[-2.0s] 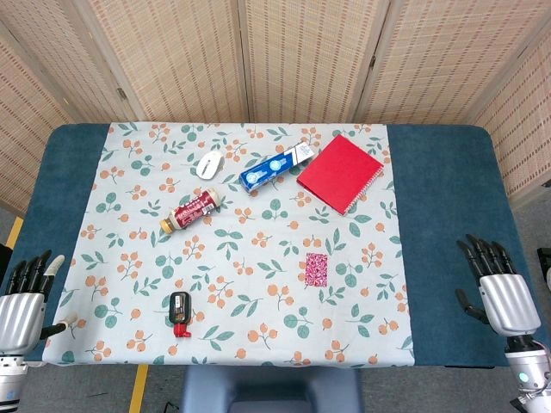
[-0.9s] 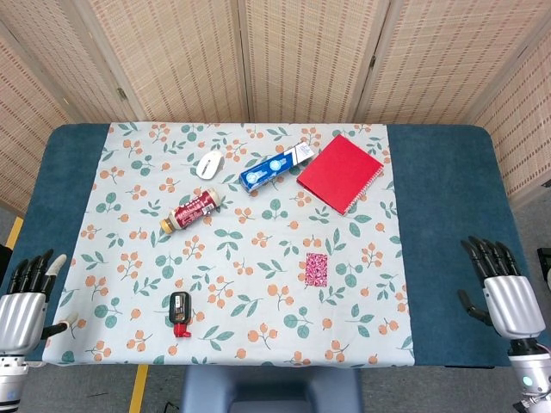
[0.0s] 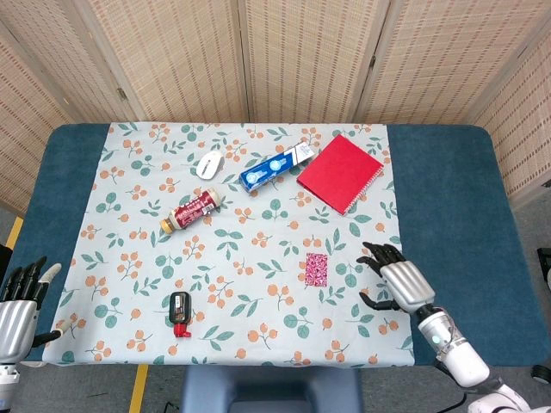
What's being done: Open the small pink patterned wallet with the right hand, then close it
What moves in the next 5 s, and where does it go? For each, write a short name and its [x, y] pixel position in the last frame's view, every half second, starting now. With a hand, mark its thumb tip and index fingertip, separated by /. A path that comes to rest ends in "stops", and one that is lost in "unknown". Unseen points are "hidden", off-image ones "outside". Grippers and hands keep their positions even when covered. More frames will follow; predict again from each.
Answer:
pink patterned card: [317, 269] [317, 269] [317, 269] [317, 269] [326, 269] [341, 270] [341, 270] [344, 270] [356, 270] [364, 270] [365, 270]
pink patterned card: hidden hidden hidden hidden [321, 269] [330, 270] [330, 270] [333, 270] [345, 271] [350, 271] [341, 272]
right robot hand: [360, 293]/[357, 260] [323, 293]/[324, 268] [312, 291]/[314, 267] [308, 291]/[310, 268] [317, 291]/[319, 269] [343, 289]/[348, 268] [326, 294]/[329, 273] [329, 292]/[332, 271] [343, 294]/[346, 273] [347, 294]/[351, 273] [336, 295]/[340, 273]

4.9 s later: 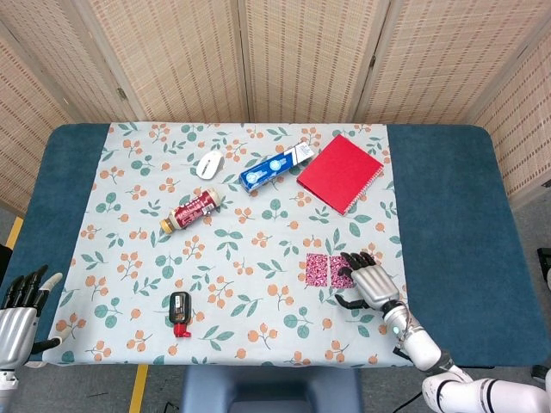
right robot hand: [336, 295]/[339, 274] [337, 294]/[342, 273] [343, 292]/[347, 270] [337, 287]/[337, 257] [329, 288]/[329, 253] [322, 288]/[323, 253] [319, 288]/[320, 254] stops

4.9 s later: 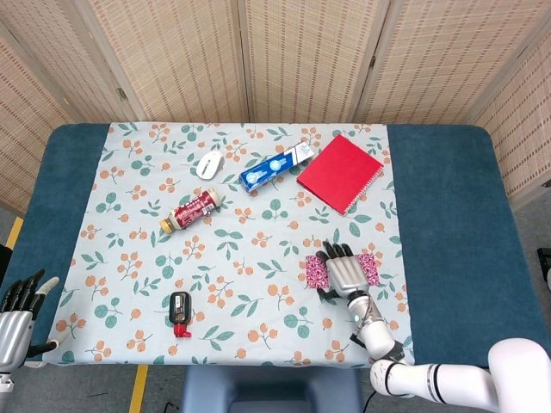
pink patterned card: [317, 271] [319, 272] [333, 271] [343, 271] stops
right robot hand: [318, 288]/[317, 254] [322, 287]/[320, 256] [350, 286]/[348, 253] [370, 285]/[368, 251] [368, 286]/[364, 253] [368, 287]/[365, 252] [368, 287]/[366, 251] [360, 289]/[356, 251] [349, 290]/[344, 253] [344, 290]/[341, 254] [341, 290]/[339, 255]

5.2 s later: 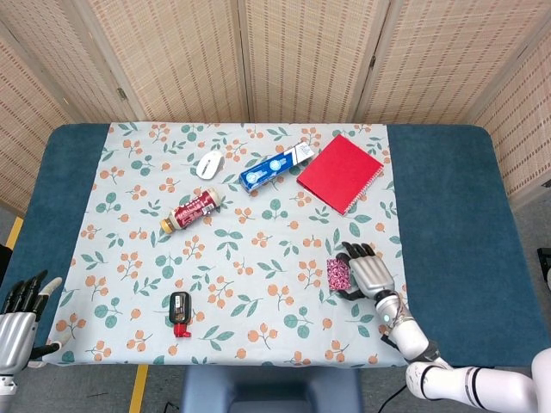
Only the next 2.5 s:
pink patterned card: [338, 274] [358, 270] [365, 272] stops
right robot hand: [338, 291]/[337, 257] [358, 287]/[357, 251] [367, 290]/[366, 256] [368, 290]/[366, 254] [369, 289]/[368, 251] [375, 284]/[375, 243]

